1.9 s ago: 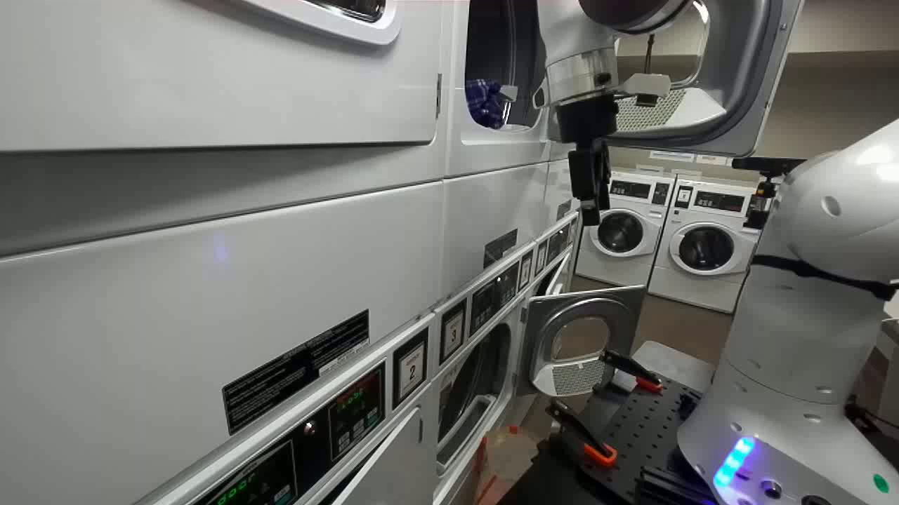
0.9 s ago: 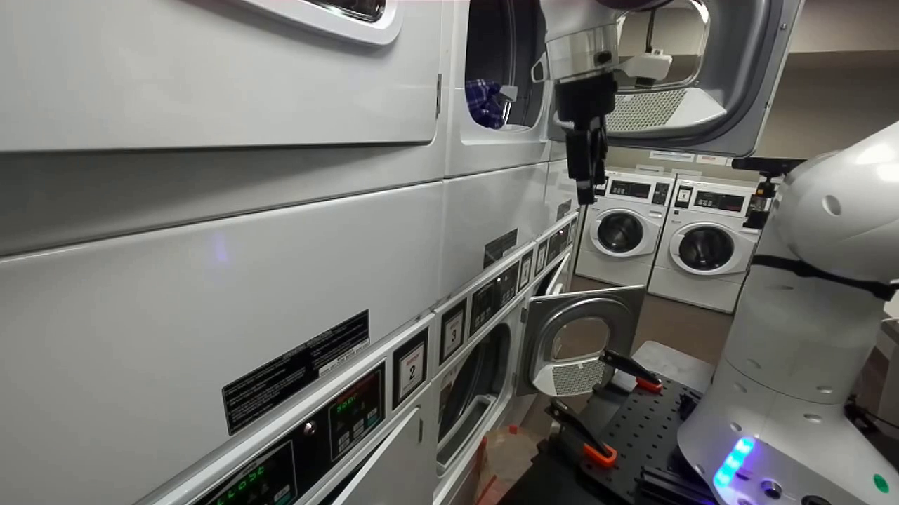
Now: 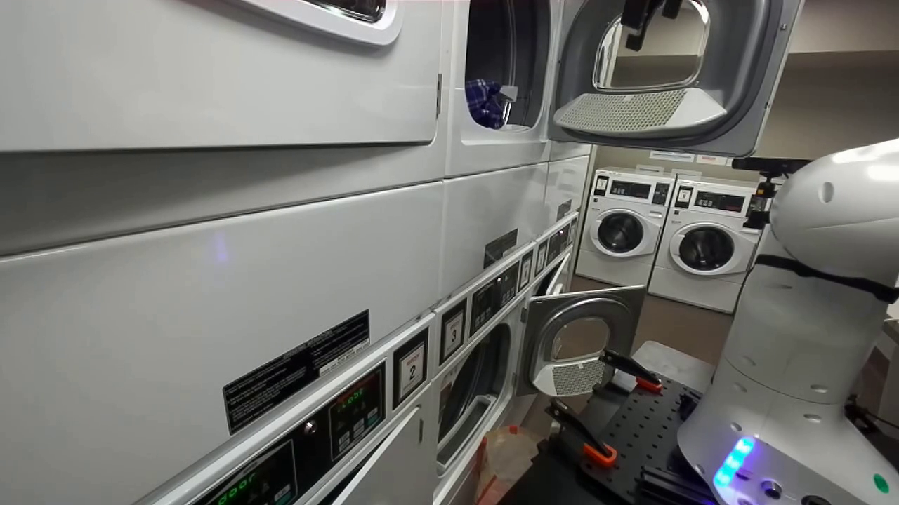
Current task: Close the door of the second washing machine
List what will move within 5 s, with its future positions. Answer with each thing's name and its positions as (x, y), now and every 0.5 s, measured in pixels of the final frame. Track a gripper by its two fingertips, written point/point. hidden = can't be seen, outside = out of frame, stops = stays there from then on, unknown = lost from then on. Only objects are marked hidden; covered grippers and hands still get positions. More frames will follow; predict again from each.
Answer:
white windowed machine door: (666, 50) (666, 50) (666, 50) (666, 50) (666, 50) (666, 50) (666, 50) (666, 50) (666, 50) (645, 49) (625, 48)
gripper: (665, 16)/(632, 46) outside/(699, 17) outside/(697, 18) outside/(712, 5) outside outside outside outside outside (754, 1)/outside (696, 14)/outside

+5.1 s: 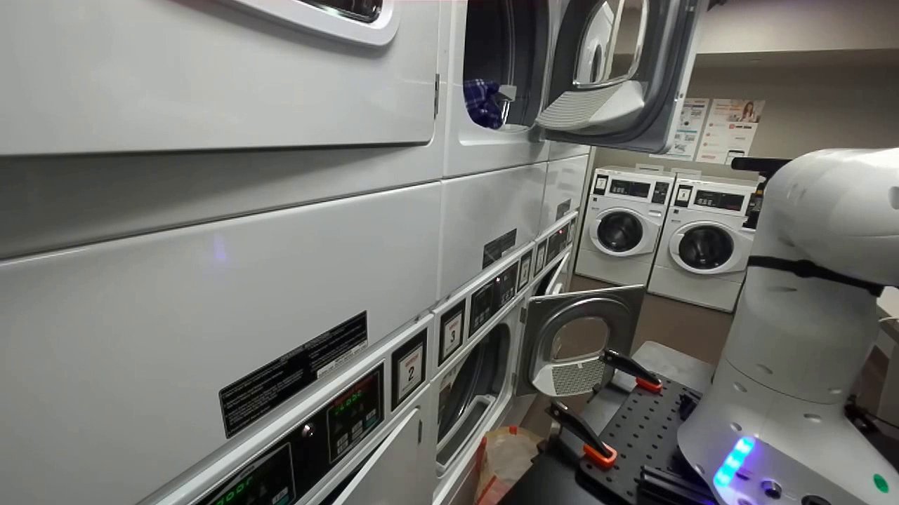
white windowed machine door: (622, 48) (588, 48) (554, 48) (529, 48) (525, 48) (524, 48) (520, 48) stops
gripper: (686, 16)/outside (616, 33)/(623, 8) (608, 31)/(613, 10) (604, 27)/(601, 12) (575, 33)/(567, 25) (544, 45)/(531, 43) (524, 55)/(509, 56) (514, 62)/(498, 64) (507, 59)/(491, 62) (498, 60)/(481, 64) (500, 60)/(482, 64)

